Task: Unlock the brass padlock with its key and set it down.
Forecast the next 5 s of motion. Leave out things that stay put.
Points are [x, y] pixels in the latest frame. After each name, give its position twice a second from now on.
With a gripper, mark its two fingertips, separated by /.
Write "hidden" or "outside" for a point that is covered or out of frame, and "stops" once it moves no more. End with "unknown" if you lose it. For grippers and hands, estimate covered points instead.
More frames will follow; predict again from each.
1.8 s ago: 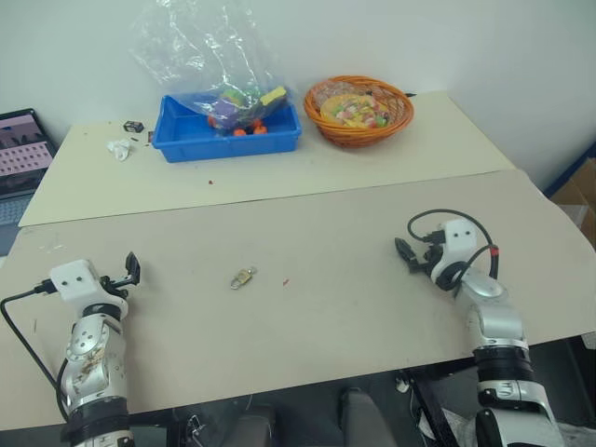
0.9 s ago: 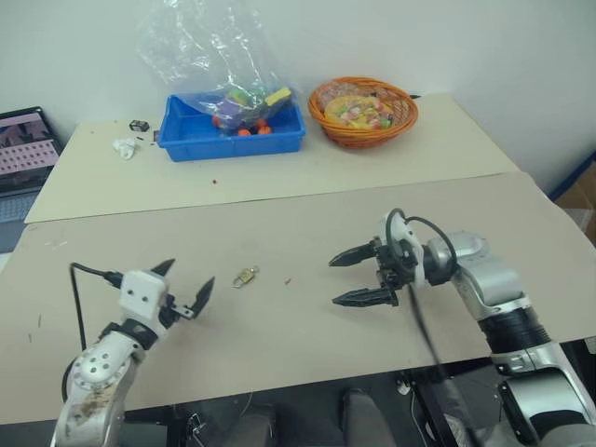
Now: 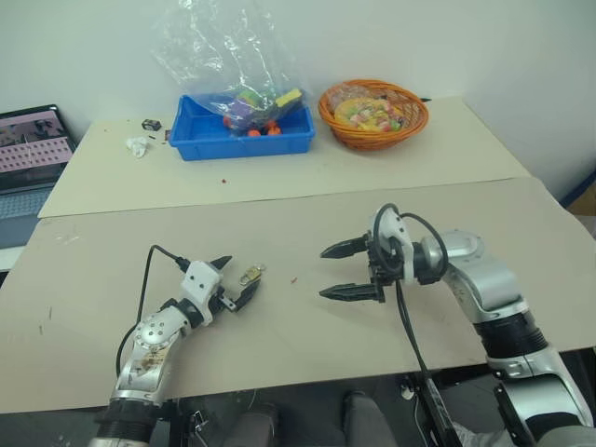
brass padlock with key: [251, 275] [248, 270] [245, 269] [247, 270] [249, 270] [250, 271] [248, 267] [253, 261] [262, 253] [267, 252] [267, 254]
left gripper: [232, 256]/[261, 278] [247, 263]/[256, 270] [246, 256]/[260, 268] [233, 265]/[254, 274] [233, 266]/[258, 274] [237, 263]/[264, 273] [242, 265]/[255, 270] [251, 254]/[257, 267] [258, 245]/[263, 260] [262, 244]/[267, 259] [263, 247]/[269, 262]
right gripper: [319, 293]/[320, 256] [318, 290]/[320, 253] [316, 287]/[319, 251] [315, 288]/[318, 252] [314, 287]/[317, 251] [313, 286]/[317, 250] [313, 284]/[318, 249] [314, 283]/[320, 250] [296, 272]/[300, 247] [282, 263]/[286, 246] [279, 258]/[283, 250]

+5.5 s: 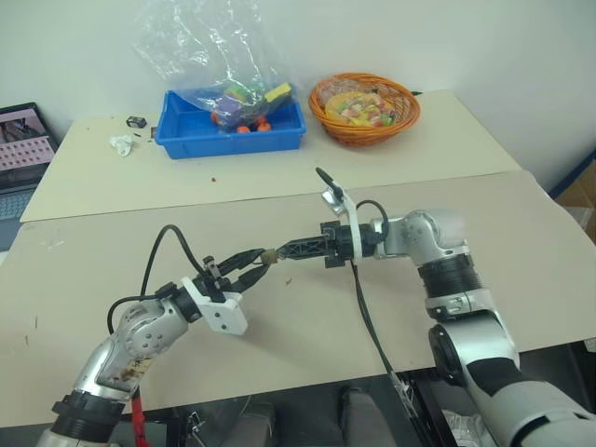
brass padlock with key: [268, 257] [266, 255] [267, 253] [268, 253] [267, 253] [267, 254] [264, 257] [264, 259] [291, 238] [291, 253] [289, 259]
left gripper: [264, 250]/[270, 264] [262, 247]/[267, 262] [264, 245]/[269, 260] [264, 246]/[269, 261] [264, 246]/[270, 261] [265, 246]/[271, 261] [265, 244]/[273, 265] [263, 239]/[276, 269] [266, 249]/[275, 268] [278, 266]/[281, 274] [282, 272]/[284, 275]
right gripper: [277, 252]/[279, 254] [272, 244]/[275, 249] [272, 234]/[279, 240] [265, 248]/[272, 250] [264, 255]/[268, 256] [266, 253]/[269, 255] [264, 255]/[266, 258] [264, 257]/[267, 260] [292, 236]/[294, 238] [294, 250]/[296, 254] [293, 257]/[295, 260]

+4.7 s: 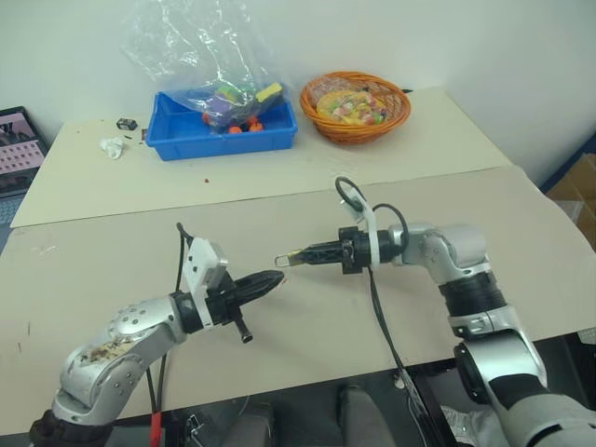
brass padlock with key: [292, 259] [288, 260] [289, 265] [287, 267] [283, 270] [280, 262] [284, 249] [290, 241] [297, 264] [291, 271] [285, 269]
left gripper: [282, 273]/[284, 276] [282, 272]/[284, 275] [283, 273]/[285, 276] [281, 272]/[283, 275] [278, 270]/[280, 274] [275, 265]/[277, 268] stops
right gripper: [294, 256]/[296, 260] [292, 257]/[294, 260] [293, 263]/[295, 265] [291, 265]/[293, 267] [288, 267]/[290, 270] [283, 258]/[286, 261] [288, 245]/[291, 248] [293, 237]/[296, 240] [302, 260]/[303, 263] [295, 268]/[298, 271] [288, 265]/[291, 268]

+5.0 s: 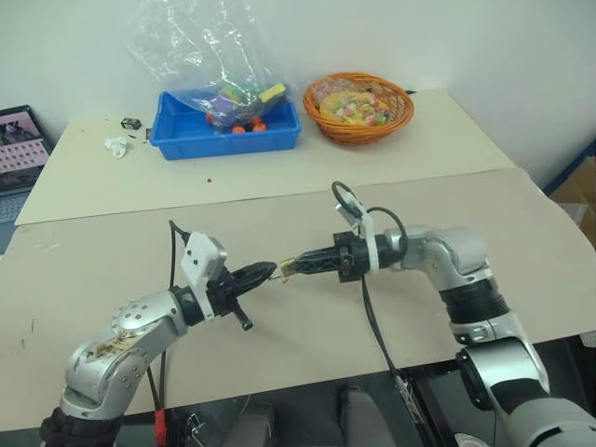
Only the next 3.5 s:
brass padlock with key: [285, 269] [284, 259] [299, 272] [301, 277] [303, 282] stops
left gripper: [275, 264]/[277, 266] [276, 261]/[277, 264] [274, 273]/[276, 277] [274, 269]/[276, 273] [275, 266]/[277, 270] [271, 267]/[273, 270] [265, 271]/[268, 274] [263, 278]/[265, 281]
right gripper: [288, 265]/[291, 268] [286, 254]/[289, 257] [302, 267]/[304, 270] [299, 270]/[304, 274] [296, 272]/[304, 278] [331, 258]/[347, 258] [354, 241]/[383, 235] [353, 235]/[385, 228]

